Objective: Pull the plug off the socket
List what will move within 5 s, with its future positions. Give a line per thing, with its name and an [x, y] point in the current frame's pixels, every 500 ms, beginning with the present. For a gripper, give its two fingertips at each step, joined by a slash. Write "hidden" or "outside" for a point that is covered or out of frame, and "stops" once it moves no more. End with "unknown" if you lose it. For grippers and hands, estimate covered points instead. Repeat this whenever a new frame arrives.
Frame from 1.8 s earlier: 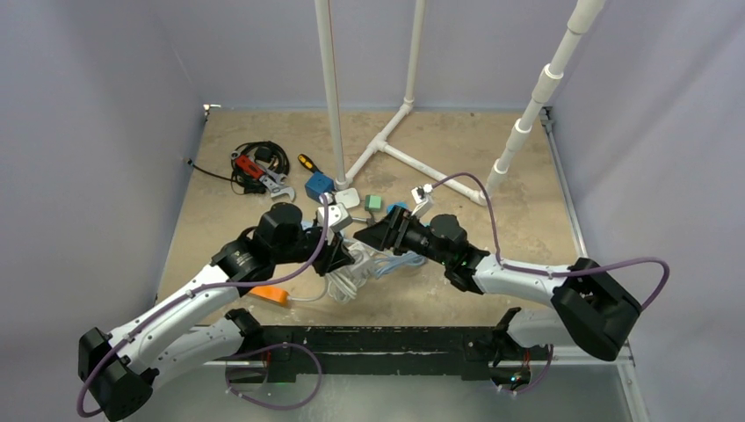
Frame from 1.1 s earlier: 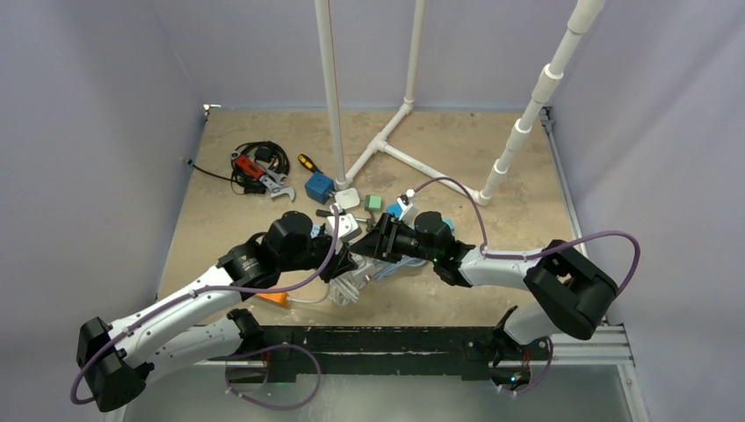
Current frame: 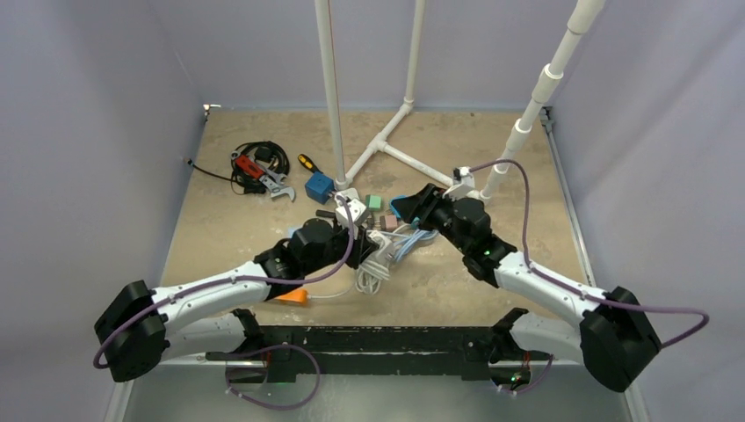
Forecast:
white cube socket: [378, 244] [371, 252] [364, 259] [362, 259] [362, 259] [362, 259] [365, 257] [372, 255] [375, 253] stops
light blue coiled cable: [412, 241] [411, 239] [411, 236] [410, 233] [408, 232] [408, 232] [409, 230] [412, 226] stops
robot's left gripper: [375, 241]/[379, 245] [370, 259]/[374, 262] [354, 259]/[358, 260] [352, 259]/[356, 260] [352, 259]/[356, 260] [353, 259]/[357, 260] [348, 258]/[366, 262] [346, 258]/[368, 264] [354, 262]/[367, 267] [371, 264]/[374, 266] [369, 260]/[372, 262]
robot's right gripper: [393, 202]/[408, 205] [397, 219]/[416, 221] [374, 261]/[391, 258] [370, 269]/[387, 271] [357, 272]/[373, 275] [353, 268]/[370, 273] [356, 264]/[371, 268] [364, 262]/[379, 265] [368, 264]/[382, 266] stops

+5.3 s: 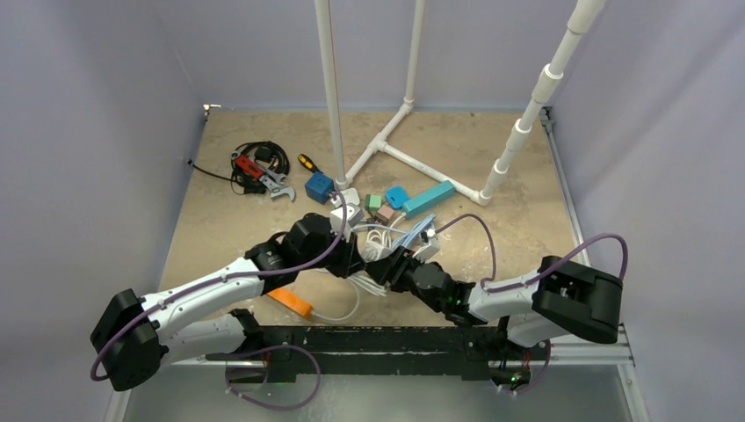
orange power strip: [287, 298] [287, 298] [286, 298] [286, 298] [285, 298] [285, 298] [284, 298] [286, 297] [295, 289] [299, 287] [301, 289]
white cable bundle: [368, 279] [367, 276] [367, 271] [361, 274] [355, 279] [356, 284] [357, 278] [358, 268] [369, 236] [373, 227] [374, 233]
teal power strip: [428, 198] [428, 198] [428, 198] [423, 204] [417, 213] [416, 215] [416, 215] [419, 214] [430, 212] stops
light blue coiled cable: [414, 234] [414, 233] [411, 229] [408, 239] [405, 247] [408, 250] [407, 249] [409, 248] [414, 252] [417, 259] [419, 268]
robot's left gripper: [364, 263]/[367, 265] [362, 257]/[364, 259] [359, 249]/[362, 251] [356, 250]/[358, 252] [354, 256]/[356, 258] [357, 262]/[358, 265] [358, 252]/[360, 254] [358, 249]/[360, 251] [350, 209]/[375, 231] [344, 246]/[359, 254] [361, 242]/[371, 249]
robot's right gripper: [366, 264]/[379, 268] [367, 263]/[381, 265] [380, 267]/[380, 267] [382, 253]/[392, 256] [383, 256]/[396, 256] [379, 267]/[394, 260] [371, 267]/[385, 257] [361, 268]/[366, 265] [378, 250]/[380, 249] [393, 240]/[395, 239] [394, 252]/[396, 251]

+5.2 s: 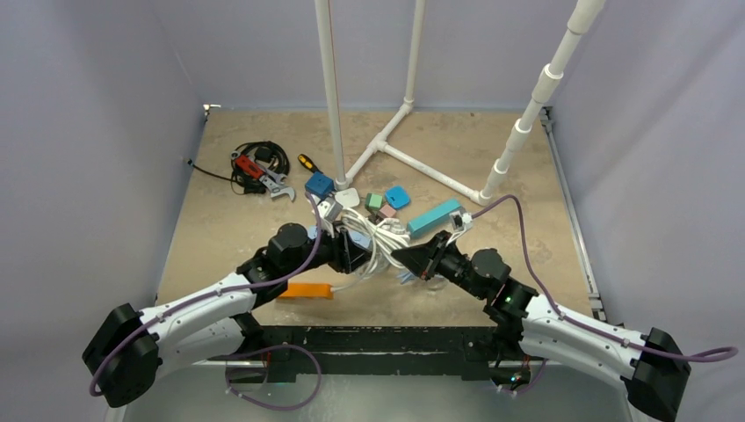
orange power strip: [302, 290] [307, 291] [312, 291] [316, 291] [320, 291] [318, 294] [315, 298] [302, 304] [292, 307] stops
white cube socket: [380, 254] [383, 254] [387, 254] [388, 251] [390, 248] [385, 249] [379, 249] [372, 249] [368, 247] stops
white cable bundle: [375, 235] [374, 235] [373, 234] [374, 229] [378, 224] [377, 228] [375, 235] [366, 245] [358, 247] [354, 249] [351, 249]
light blue power strip: [340, 237] [338, 237] [335, 237] [334, 236] [333, 235] [332, 235] [330, 234] [326, 234] stops
light blue coiled cable: [419, 270] [419, 273] [419, 275] [419, 274] [419, 273] [418, 270] [416, 266] [412, 264] [409, 262] [405, 262] [403, 265]
robot's left gripper: [365, 249]/[374, 255] [376, 259]/[378, 261] [371, 261]/[374, 263] [368, 260]/[371, 262] [366, 256]/[369, 258] [365, 253]/[368, 255] [364, 255]/[367, 257] [347, 257]/[350, 258] [348, 262]/[351, 264] stops
robot's right gripper: [393, 251]/[395, 250] [392, 253]/[393, 252] [391, 237]/[393, 236] [397, 228]/[399, 228] [405, 210]/[407, 210] [415, 210]/[418, 210] [401, 214]/[404, 213] [389, 197]/[413, 194] [385, 211]/[408, 204] [352, 237]/[373, 220] [348, 231]/[362, 220]

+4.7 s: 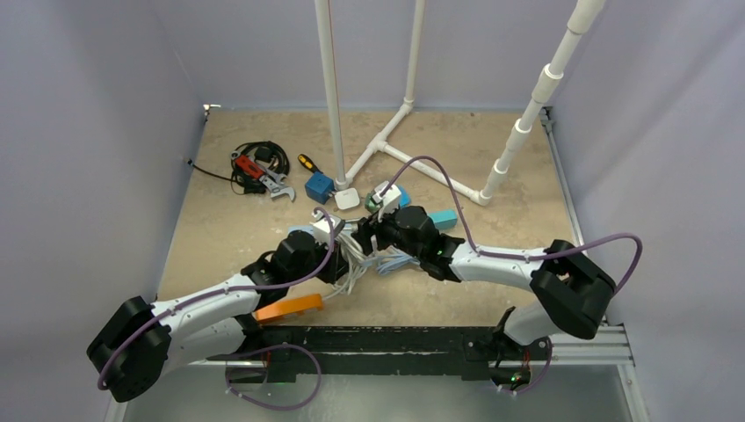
white cable bundle: [353, 252] [350, 247] [348, 242] [351, 239] [356, 233] [363, 229] [351, 239] [346, 244] [344, 246] [345, 242] [350, 223]
robot's left gripper: [349, 264]/[352, 266] [347, 263]/[350, 264] [347, 261]/[350, 263] [346, 262]/[349, 263] [348, 257]/[351, 259] [353, 250]/[356, 252] [336, 250]/[340, 251] [336, 254]/[339, 255] [342, 258]/[345, 260] [342, 258]/[345, 261] [333, 228]/[357, 241]
robot's right gripper: [352, 234]/[372, 218] [353, 227]/[359, 223] [360, 226]/[368, 222] [362, 238]/[370, 232] [372, 230]/[381, 228] [376, 230]/[384, 226] [362, 235]/[362, 234] [369, 216]/[383, 209] [358, 217]/[371, 206] [351, 229]/[356, 223] [361, 218]/[364, 215]

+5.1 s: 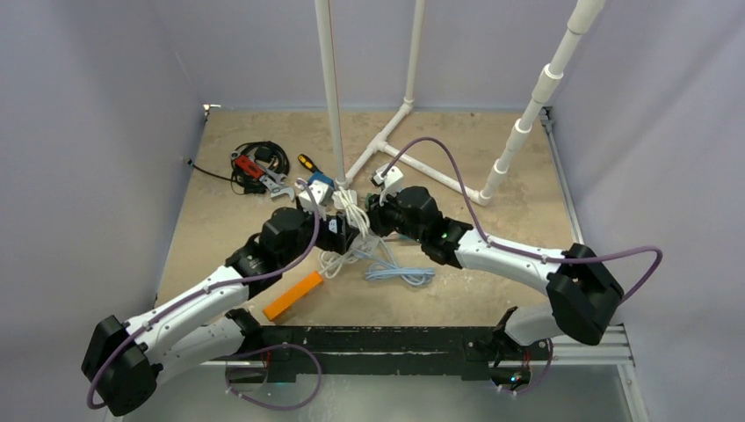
orange power strip: [293, 296] [293, 274] [293, 252] [292, 256] [298, 254] [297, 251] [289, 253] [283, 255] [282, 256] [283, 247] [290, 236]
white cube socket: [368, 239] [374, 233] [379, 225] [381, 225] [383, 224] [381, 228] [376, 237] stops
white cable bundle: [352, 218] [370, 203] [377, 196] [372, 204] [373, 203] [377, 205] [377, 214] [376, 218] [375, 219] [377, 218] [386, 215]
teal power strip: [428, 233] hidden hidden [444, 241] [445, 242] [444, 242] [440, 245] [437, 248] [437, 249] [436, 251] [440, 256]
light blue coiled cable: [399, 273] [402, 269] [407, 263] [412, 267] [412, 268] [406, 274] [393, 284] [386, 290] [384, 292] [377, 292] [376, 291]
robot's left gripper: [334, 217]/[359, 230] [352, 246]/[371, 255] [369, 258]/[384, 260] [376, 242]/[391, 244] [379, 244]/[395, 243] [387, 246]/[388, 246] [376, 258]/[378, 258] [372, 263]/[374, 263] [368, 263]/[369, 263] [364, 258]/[366, 259] [366, 256]/[368, 257]
robot's right gripper: [363, 213]/[367, 211] [383, 204]/[388, 203] [387, 193]/[392, 193] [387, 177]/[387, 177] [400, 176]/[406, 177] [396, 189]/[413, 189] [389, 218]/[401, 215] [383, 226]/[391, 224] [386, 225]/[386, 225] [392, 226]/[393, 226] [397, 229]/[398, 229]

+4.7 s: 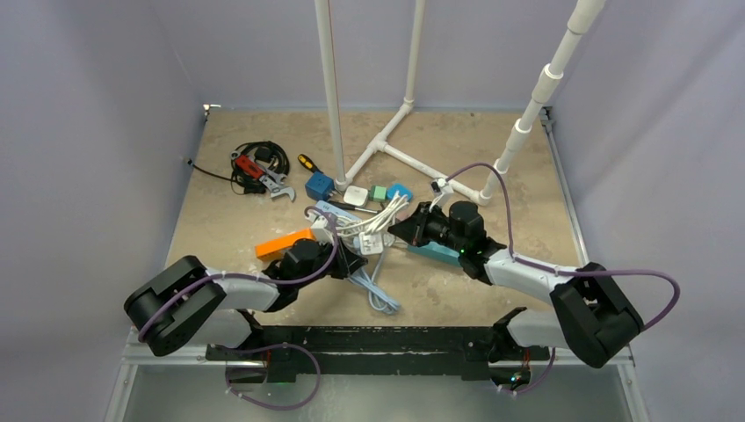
orange power strip: [284, 244] [293, 232] [291, 232] [288, 233] [286, 234] [285, 234] [286, 234] [290, 232] [294, 230] [298, 228] [301, 226]
white cable bundle: [378, 218] [390, 213] [388, 209] [384, 212] [381, 215] [380, 216] [381, 215] [385, 211] [389, 208] [393, 205] [397, 201]
light blue coiled cable: [375, 291] [376, 290] [375, 290] [371, 293] [370, 294] [369, 295] [368, 296] [362, 297] [357, 297] [351, 297] [345, 298]
robot's left gripper: [363, 258]/[365, 258] [369, 257]/[371, 257] [367, 255]/[369, 256] [365, 263]/[367, 263] [364, 263]/[366, 264] [363, 264]/[365, 264] [358, 264]/[360, 265] [358, 266]/[360, 267] [354, 273]/[356, 274] [348, 263]/[350, 264] [347, 259]/[349, 260]
robot's right gripper: [392, 226]/[393, 226] [399, 225]/[400, 225] [395, 219]/[396, 219] [386, 230]/[393, 228] [383, 232]/[388, 232] [382, 229]/[383, 230] [400, 214]/[402, 214] [405, 202]/[408, 203] [406, 190]/[427, 194] [388, 209]/[409, 206] [369, 251]/[383, 252]

